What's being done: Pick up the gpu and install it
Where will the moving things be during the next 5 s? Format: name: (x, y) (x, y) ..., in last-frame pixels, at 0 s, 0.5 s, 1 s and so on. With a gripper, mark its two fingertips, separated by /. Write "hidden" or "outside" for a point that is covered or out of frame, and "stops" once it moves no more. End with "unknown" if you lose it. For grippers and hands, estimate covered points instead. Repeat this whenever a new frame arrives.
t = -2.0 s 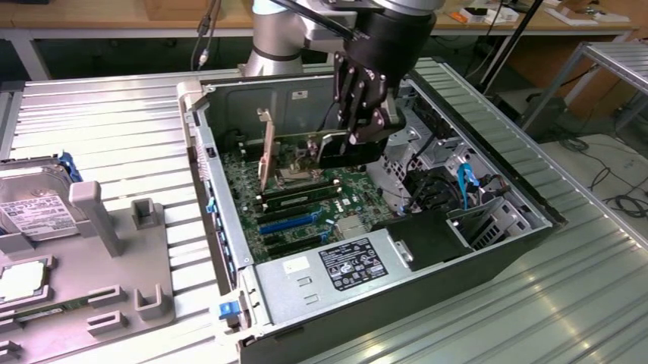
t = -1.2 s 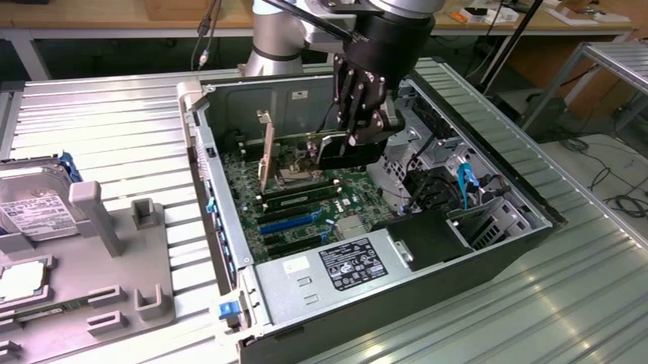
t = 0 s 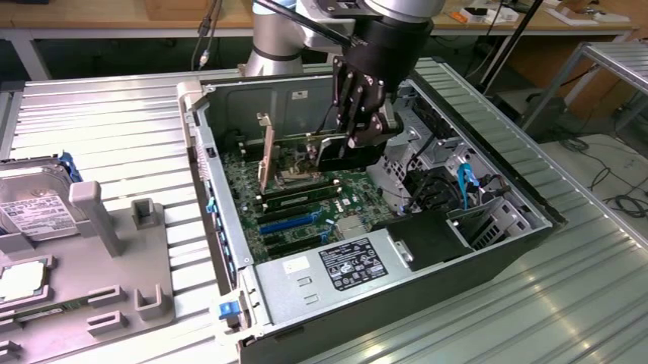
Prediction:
graphics card: (320, 156) (319, 158) (319, 160) (318, 162) (317, 164) (316, 165) (315, 167) (314, 168) stops
gripper: (390, 158)/(395, 169) (389, 160)/(394, 170) (388, 162)/(393, 172) (387, 163)/(392, 173) (386, 165)/(390, 175) (385, 166)/(389, 176) (383, 167)/(388, 178) (382, 169)/(387, 179) stops

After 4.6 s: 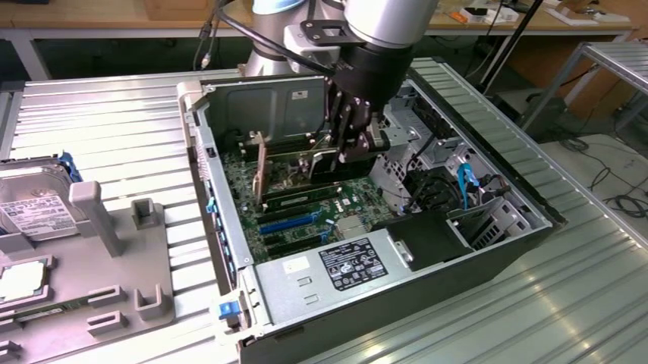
graphics card: (313, 171) (312, 172) (311, 173) (311, 174) (310, 175) (310, 176) (309, 177) (309, 178) (309, 179) (308, 184) (306, 188)
gripper: (380, 171)/(384, 181) (379, 172)/(384, 182) (378, 173)/(383, 183) (378, 174)/(382, 184) (377, 175)/(381, 185) (377, 175)/(381, 186) (377, 175)/(381, 186) (377, 175)/(381, 186) (375, 179)/(379, 189) (373, 184)/(377, 194) (371, 189)/(375, 199)

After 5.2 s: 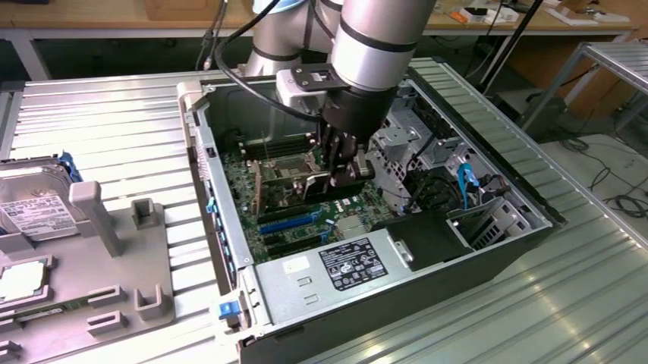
graphics card: (306, 190) (305, 194) (303, 198) (302, 201) (301, 202) (301, 203) (299, 203) (293, 203) (288, 205) stops
gripper: (370, 191)/(373, 201) (367, 196)/(371, 206) (365, 200)/(369, 210) (364, 202)/(367, 212) (362, 205)/(365, 215) (361, 206)/(364, 216) (360, 206)/(364, 216) (357, 204)/(360, 214) (348, 206)/(351, 216) (343, 209)/(346, 219) (340, 211)/(343, 220)

